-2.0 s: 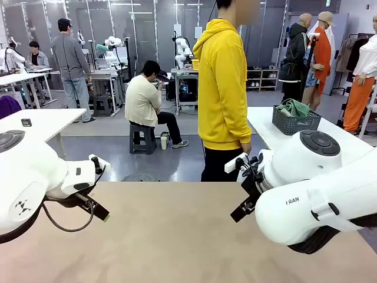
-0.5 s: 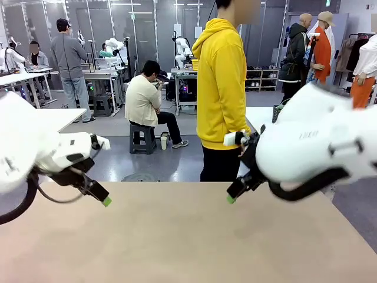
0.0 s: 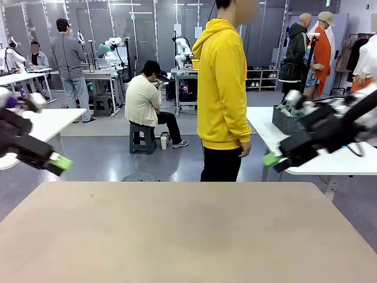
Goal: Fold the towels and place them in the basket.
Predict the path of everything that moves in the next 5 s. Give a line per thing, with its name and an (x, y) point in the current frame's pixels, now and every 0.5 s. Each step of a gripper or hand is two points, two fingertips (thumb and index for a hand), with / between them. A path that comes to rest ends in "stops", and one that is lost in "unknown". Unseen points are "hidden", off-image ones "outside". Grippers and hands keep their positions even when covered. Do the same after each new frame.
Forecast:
dark plastic basket: (296, 120) (296, 120) (296, 120) (296, 120) (296, 120) (288, 120) (282, 113) (290, 97) (298, 88) (298, 83) (299, 78)
green towel: (295, 110) (295, 110) (295, 110) (295, 110) (295, 110) (289, 108) (283, 102) (286, 91) (281, 101) (269, 110) (269, 110)
hand on the left: (246, 153)/(239, 157) (245, 153)/(239, 156) (243, 151)/(237, 154) (252, 136)/(246, 139) (309, 115)/(312, 123) (300, 115)/(301, 123) (293, 108)/(292, 116) (298, 91)/(295, 100) (303, 84)/(301, 94) (304, 81)/(303, 90) (304, 76)/(304, 82)
hand on the right: outside outside outside outside outside outside outside (274, 83)/(279, 83) outside (277, 75)/(281, 74) (279, 74)/(283, 72)
robot's left gripper: (74, 169)/(67, 173) outside outside outside stops
robot's right gripper: (272, 171)/(261, 164) (351, 173)/(359, 152) outside outside stops

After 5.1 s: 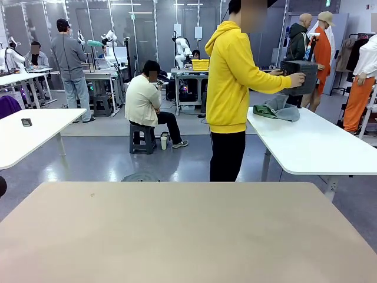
dark plastic basket: (299, 77) (312, 100) (324, 123) (341, 141) (348, 144) stops
light blue towel: (276, 104) hidden hidden hidden hidden (274, 104) (273, 104) (273, 104) (270, 106) (259, 115) (247, 124)
hand on the left: (304, 75)/(304, 81) (311, 96)/(313, 107) (318, 116)/(322, 133) (331, 132)/(337, 153) (328, 137)/(331, 156) (275, 139)/(274, 145) (267, 147)/(264, 151) (260, 154)/(253, 158) (253, 157)/(244, 160) (249, 143)/(243, 147) (245, 128)/(241, 135)
hand on the right: (279, 74)/(283, 71) (289, 89)/(294, 88) (299, 105)/(305, 104) (296, 114)/(300, 116) (268, 119)/(266, 124) (274, 115)/(273, 120) (273, 109)/(274, 112) (272, 103)/(275, 104) (270, 98)/(273, 98) (262, 97)/(265, 99) (254, 97)/(257, 100)

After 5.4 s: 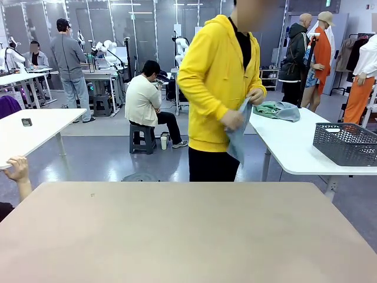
light blue towel: (238, 131) (205, 152) (185, 165) (185, 165) (183, 211) (182, 241) stops
hand on the left: (242, 117)/(240, 124) (196, 127)/(193, 135) (160, 125)/(156, 133) (139, 104)/(135, 112) (137, 157)/(135, 164) (152, 183)/(151, 190) (160, 173)/(158, 180) (163, 180)/(160, 187) (194, 174)/(190, 180) (239, 161)/(233, 165) (257, 165)/(252, 169)
hand on the right: (247, 96)/(250, 101) (229, 124)/(232, 128) (224, 132)/(227, 136) (238, 110)/(240, 115) (233, 163)/(236, 169) (231, 186)/(240, 192) (232, 166)/(238, 172) (225, 155)/(227, 160) (226, 151)/(227, 155) outside outside
bystander's hand: (2, 170)/(7, 161) (2, 170)/(7, 161) (2, 170)/(9, 160) (3, 171)/(13, 159) (3, 172)/(14, 158) (4, 171)/(13, 158) (4, 171)/(13, 157) (4, 171)/(13, 157) (9, 173)/(18, 158) (20, 178)/(30, 160) outside
robot's left gripper: outside outside outside outside outside outside outside outside outside (11, 198)/(26, 168) (41, 229)/(59, 194)
robot's right gripper: outside outside outside outside outside outside outside outside (357, 170)/(373, 178) (307, 182)/(330, 211) (290, 196)/(307, 229)

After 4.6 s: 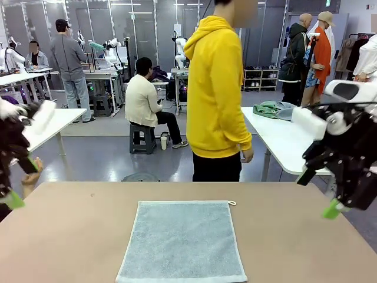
gray towel: (287, 112) (287, 112) (287, 111) (287, 110) (269, 108) (275, 106) (277, 112) (272, 121) (281, 120) (302, 115) (297, 121)
hand on the left: (248, 159)/(242, 162) (258, 162)/(253, 166) (259, 151)/(255, 156) (261, 139)/(257, 145) (279, 93)/(279, 98) (285, 102)/(285, 110) (292, 107)/(289, 117) (286, 111)/(282, 121) (304, 106)/(301, 117) (317, 99)/(315, 109) (294, 114)/(291, 123)
hand on the right: outside outside outside (279, 107)/(284, 106) (271, 88)/(275, 84) (274, 85)/(279, 80) (275, 89)/(280, 84) (272, 97)/(276, 95) (282, 94)/(287, 94) (289, 91)/(296, 91) (274, 111)/(279, 113)
bystander's hand: (22, 179)/(32, 160) outside outside outside outside outside (24, 171)/(32, 159) (25, 171)/(32, 159) (25, 171)/(32, 159) (14, 172)/(21, 159) (10, 174)/(18, 159)
robot's left gripper: (22, 206)/(39, 175) (42, 229)/(60, 194) (42, 230)/(61, 195) (66, 239)/(81, 206) (96, 255)/(106, 223) (108, 270)/(116, 239) (117, 282)/(123, 252) outside/(126, 260) outside/(127, 264) outside/(126, 268) outside/(128, 281)
robot's right gripper: (300, 187)/(324, 218) (289, 194)/(303, 226) (288, 193)/(302, 225) (270, 202)/(281, 233) (246, 224)/(252, 255) (239, 237)/(243, 266) (234, 247)/(237, 276) (237, 259)/outside (236, 262)/outside (236, 265)/outside (234, 277)/outside

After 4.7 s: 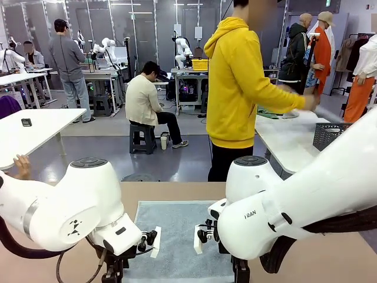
light blue towel: (183, 241) (183, 241) (182, 241) (182, 241) (182, 241) (183, 238) (184, 237) (185, 236) (185, 235) (186, 232) (186, 231)
gray towel: (312, 113) (286, 127) (281, 130) (282, 130) (283, 130) hidden hidden hidden hidden hidden hidden
hand on the left: (317, 99)/(315, 109) (278, 125)/(274, 132) (279, 130)/(277, 137) (290, 131)/(290, 137) (301, 132)/(303, 138) outside outside outside outside outside outside
hand on the right: (289, 91)/(295, 92) (264, 124)/(269, 128) outside outside outside outside (283, 106)/(290, 105) outside outside outside outside
robot's left gripper: outside/(127, 269) outside/(128, 281) outside/(128, 280) (128, 282)/(128, 281) (121, 271)/(121, 270) (127, 241)/(127, 240) (134, 218)/(134, 218) (138, 215)/(138, 215) (139, 214)/(139, 214) (147, 207)/(147, 207) (144, 206)/(144, 205)
robot's right gripper: (235, 266)/outside (234, 276)/outside (234, 277)/outside (232, 277)/(233, 281) (237, 271)/(238, 274) (231, 243)/(231, 246) (229, 231)/(230, 233) (232, 227)/(232, 229) (229, 225)/(229, 227) (227, 217)/(227, 218) (231, 216)/(231, 218)

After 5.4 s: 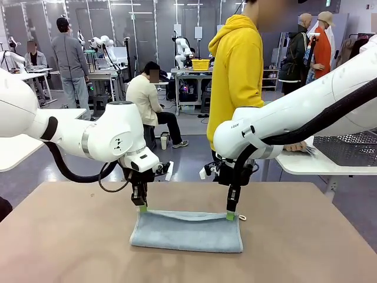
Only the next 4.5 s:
beige towel: hidden hidden hidden hidden hidden (288, 112) (288, 112) (288, 112) (287, 101) (273, 113)
hand on the left: (305, 144)/(302, 150) (309, 146)/(309, 154) (304, 144)/(302, 151) outside outside outside outside (249, 145)/(246, 150) (268, 117)/(265, 125) (276, 102)/(273, 112)
hand on the right: outside outside outside outside outside (267, 105)/(272, 106) (273, 101)/(278, 102) (280, 104)/(284, 105) (286, 89)/(291, 86) (275, 92)/(280, 90)
robot's left gripper: (143, 213)/(146, 200) (142, 206)/(146, 191) (138, 209)/(143, 190) (139, 209)/(144, 190) (139, 209)/(143, 190) (125, 216)/(120, 197) (93, 228)/(84, 208) (90, 226)/(80, 206) stops
robot's right gripper: (232, 212)/(229, 221) (232, 206)/(230, 217) (233, 202)/(231, 217) (234, 203)/(231, 217) (234, 202)/(231, 217) (242, 209)/(223, 217) (248, 218)/(222, 217) (248, 225)/(221, 222) (250, 227)/(223, 224) (248, 230)/(222, 226)

